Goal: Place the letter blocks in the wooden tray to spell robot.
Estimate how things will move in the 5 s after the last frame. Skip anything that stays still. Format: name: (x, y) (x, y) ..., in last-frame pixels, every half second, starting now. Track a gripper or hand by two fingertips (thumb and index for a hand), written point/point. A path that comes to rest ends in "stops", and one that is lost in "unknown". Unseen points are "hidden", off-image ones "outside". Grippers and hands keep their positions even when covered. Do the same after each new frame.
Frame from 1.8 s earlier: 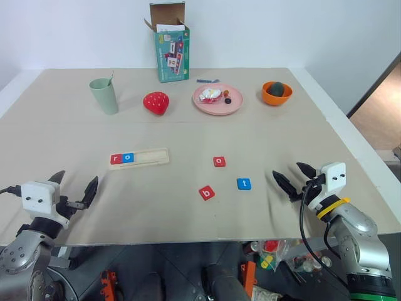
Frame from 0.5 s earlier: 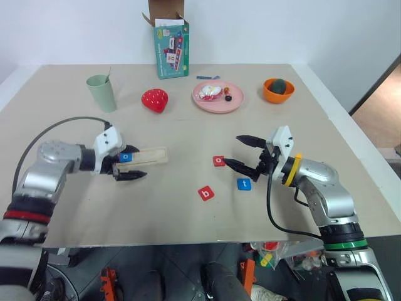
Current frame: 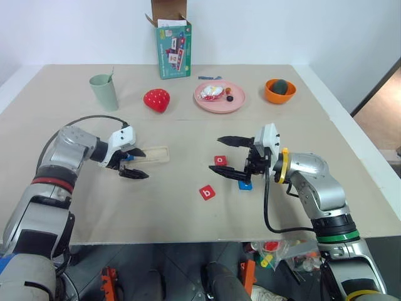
wooden tray: (140, 157) (142, 158) (168, 171) (179, 175) (177, 173) (176, 171) (174, 171) stops
blue letter o block: (128, 156) hidden hidden hidden (165, 171) (164, 170) (162, 171) stops
left gripper: (146, 156)/(149, 176) (148, 159)/(150, 166) (174, 172)/(175, 179) (185, 177)/(186, 184) (178, 160)/(181, 180) (166, 170)/(173, 199) (158, 189)/(172, 218) (162, 189)/(176, 218) (157, 189)/(172, 216) (158, 191)/(173, 218) (158, 193)/(172, 219)
right gripper: (217, 140)/(209, 167) (215, 134)/(206, 162) (216, 136)/(207, 164) (217, 139)/(208, 166) (216, 155)/(213, 184) (205, 167)/(209, 197) (198, 176)/(204, 204) (196, 182)/(200, 199) (199, 183)/(203, 199) (193, 181)/(197, 197) (194, 183)/(198, 199)

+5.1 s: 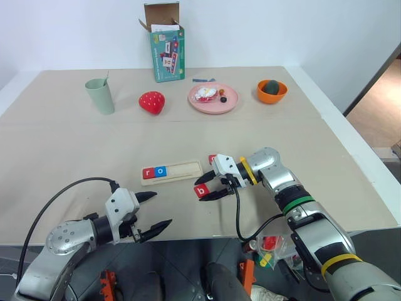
red letter b block: (202, 191) (201, 191) (200, 191) (200, 191) (200, 191) (200, 191) (200, 191) (200, 197) (192, 176) (177, 168) (172, 169)
left gripper: (157, 193)/(172, 219) (158, 195)/(173, 221) (159, 197)/(174, 223) (159, 200)/(173, 226) (158, 201)/(172, 228) (159, 202)/(173, 229) (160, 200)/(174, 227) (159, 197)/(174, 223) (151, 185)/(168, 207) (143, 178)/(163, 196) (139, 178)/(160, 195)
right gripper: (194, 184)/(199, 200) (193, 182)/(197, 197) (193, 175)/(197, 199) (192, 174)/(198, 201) (192, 176)/(200, 203) (192, 181)/(200, 208) (192, 182)/(199, 209) (195, 191)/(197, 207) (187, 169)/(187, 184) (173, 161)/(173, 174) (167, 163)/(167, 175)

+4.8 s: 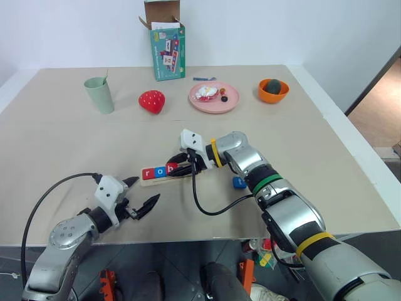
left gripper: (139, 177)/(160, 194) (138, 179)/(160, 196) (138, 181)/(159, 198) (138, 182)/(160, 199) (139, 182)/(160, 199) (139, 182)/(160, 199) (139, 183)/(161, 200) (139, 185)/(160, 202) (142, 183)/(163, 200) (146, 179)/(167, 196) (145, 179)/(167, 197)

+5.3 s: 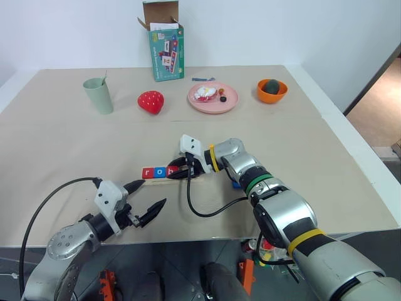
left gripper: (145, 180)/(167, 198) (145, 181)/(167, 199) (146, 181)/(167, 199) (146, 181)/(167, 200) (147, 181)/(168, 201) (148, 182)/(169, 201) (148, 181)/(169, 199) (149, 180)/(170, 199) (151, 181)/(172, 200) (152, 182)/(172, 201) (154, 181)/(174, 202)
right gripper: (167, 166)/(166, 177) (167, 166)/(166, 177) (167, 165)/(166, 176) (167, 165)/(166, 177) (168, 167)/(167, 179) (169, 167)/(167, 180) (167, 167)/(166, 180) (168, 167)/(166, 180) (168, 167)/(167, 180) (168, 165)/(167, 181) (174, 153)/(175, 171)

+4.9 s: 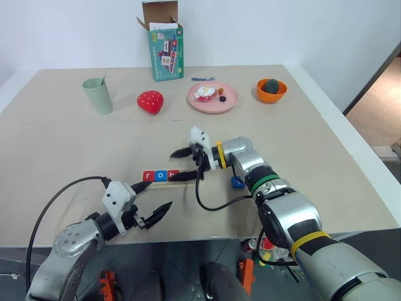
red letter o block: hidden hidden (213, 159) (214, 160) (215, 160) (217, 160) (220, 160) (219, 167) (218, 173) stops
left gripper: (152, 182)/(172, 201) (162, 180)/(181, 202) (165, 175)/(185, 199) (165, 173)/(185, 197) (165, 173)/(186, 196) (165, 176)/(186, 199) (165, 178)/(185, 201) stops
right gripper: (170, 156)/(168, 179) (189, 139)/(205, 142) (200, 135)/(226, 128) (201, 152)/(226, 145) (205, 163)/(226, 156) (209, 163)/(226, 156) (214, 164)/(227, 157) (213, 169)/(225, 163) (213, 146)/(236, 132) (208, 148)/(213, 164) (209, 158)/(211, 182)

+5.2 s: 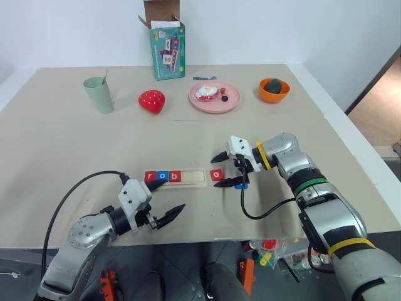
red letter o block: (217, 175) (217, 175) (216, 178) (214, 182) (201, 176) (188, 173) (187, 174) (187, 176) stops
left gripper: (167, 180)/(185, 204) (167, 180)/(185, 204) (167, 181)/(185, 205) (168, 182)/(185, 206) (159, 176)/(179, 196) (150, 171)/(172, 186) (150, 173)/(172, 188) (151, 175)/(173, 191) (166, 182)/(183, 205) (181, 189)/(193, 219) (184, 188)/(195, 219)
right gripper: (211, 162)/(214, 186) (209, 162)/(211, 186) (210, 169)/(211, 187) (210, 176)/(212, 189) (197, 170)/(198, 182) (184, 166)/(183, 178) (183, 167)/(181, 180) (183, 164)/(182, 185) (208, 166)/(206, 188) (232, 167)/(231, 191) (236, 172)/(235, 184)
human hand: outside outside outside outside outside outside outside outside outside (1, 223)/(5, 215) (9, 226)/(15, 223)

